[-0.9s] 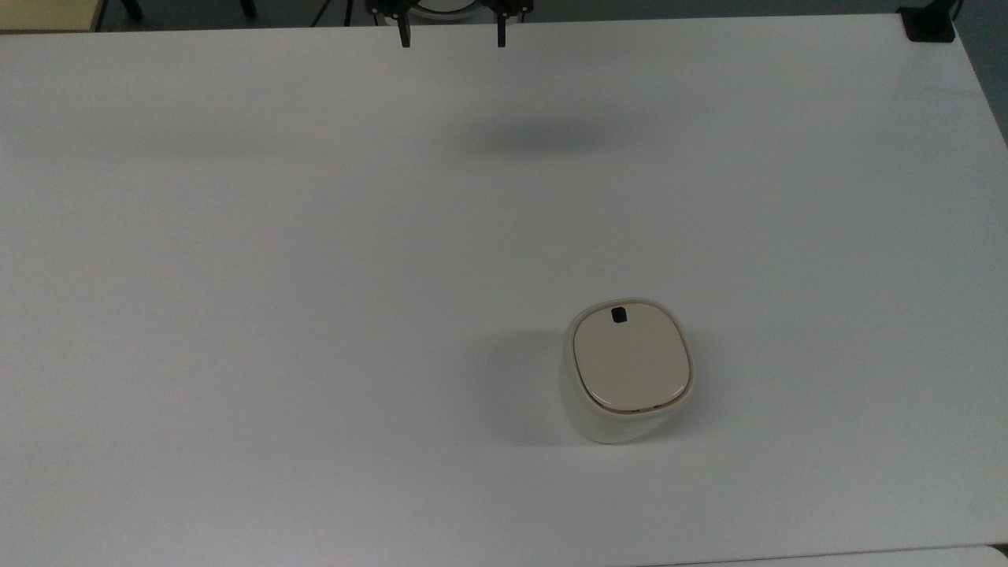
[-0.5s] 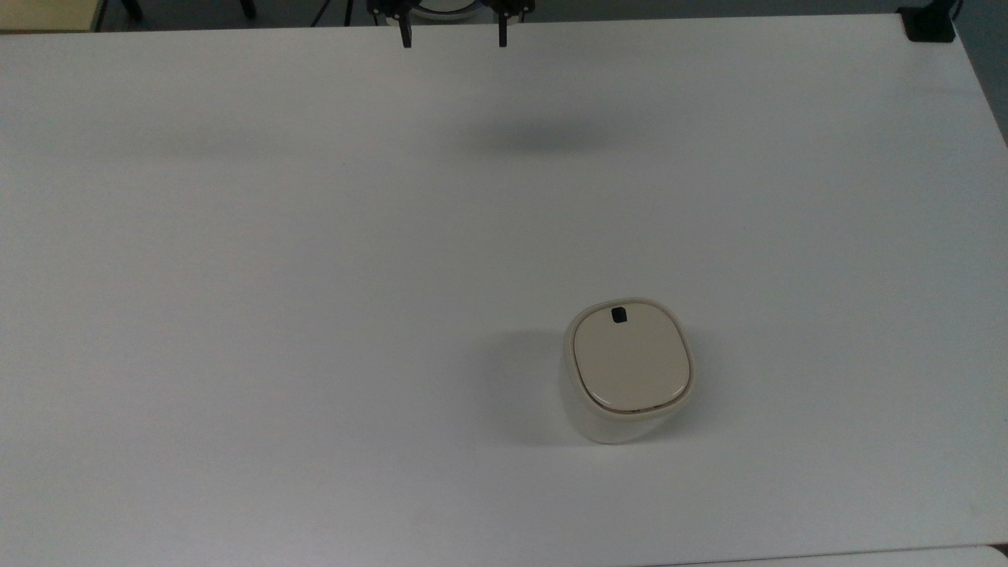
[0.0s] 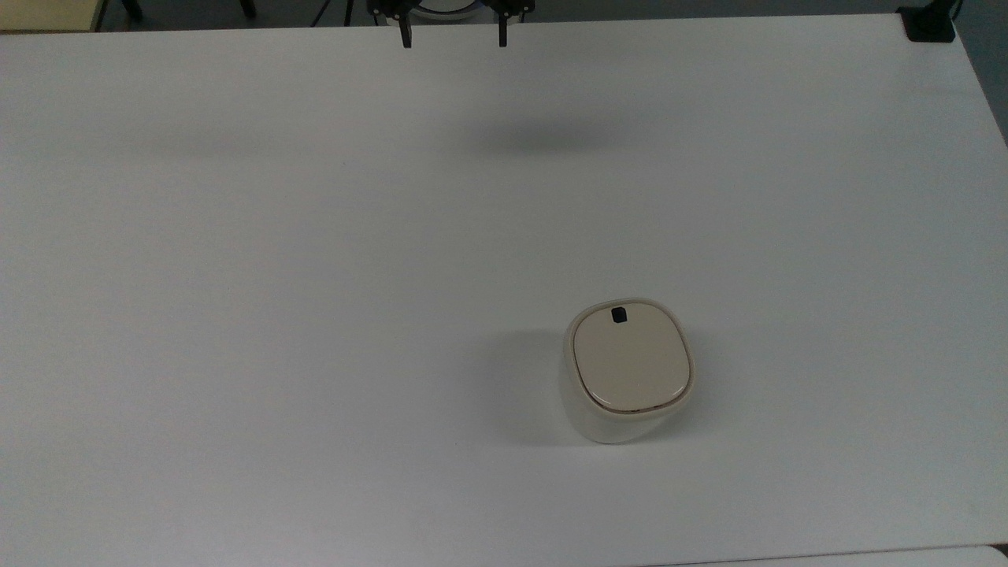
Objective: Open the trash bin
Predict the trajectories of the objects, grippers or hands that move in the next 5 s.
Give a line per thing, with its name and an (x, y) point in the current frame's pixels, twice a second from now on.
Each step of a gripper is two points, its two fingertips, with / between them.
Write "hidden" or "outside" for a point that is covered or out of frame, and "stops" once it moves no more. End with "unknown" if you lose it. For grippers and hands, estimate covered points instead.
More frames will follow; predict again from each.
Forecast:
cream trash bin lid: (632, 358) (632, 358) (632, 358) (632, 358) (632, 358) (632, 358) (632, 358) (634, 358) (639, 362) (655, 380) (655, 380)
gripper: (413, 46)/(498, 46) (413, 46)/(498, 46) (414, 63)/(497, 51) (455, 114)/(481, 111) (544, 201)/(545, 201) (599, 277)/(600, 277) (614, 315)/(615, 315) (625, 329)/(626, 329) (617, 329)/(618, 330) (552, 241)/(552, 242) (486, 89)/(508, 96)

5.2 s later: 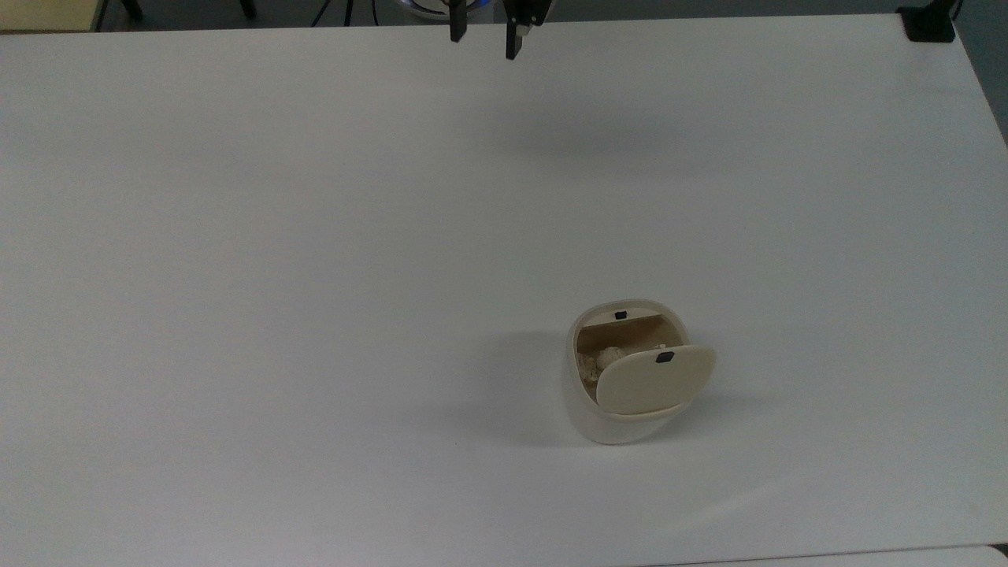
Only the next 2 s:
gripper: (461, 40)/(509, 55) (405, 4)/(493, 17) (401, 16)/(489, 18) (387, 31)/(476, 33) (369, 30)/(459, 32)

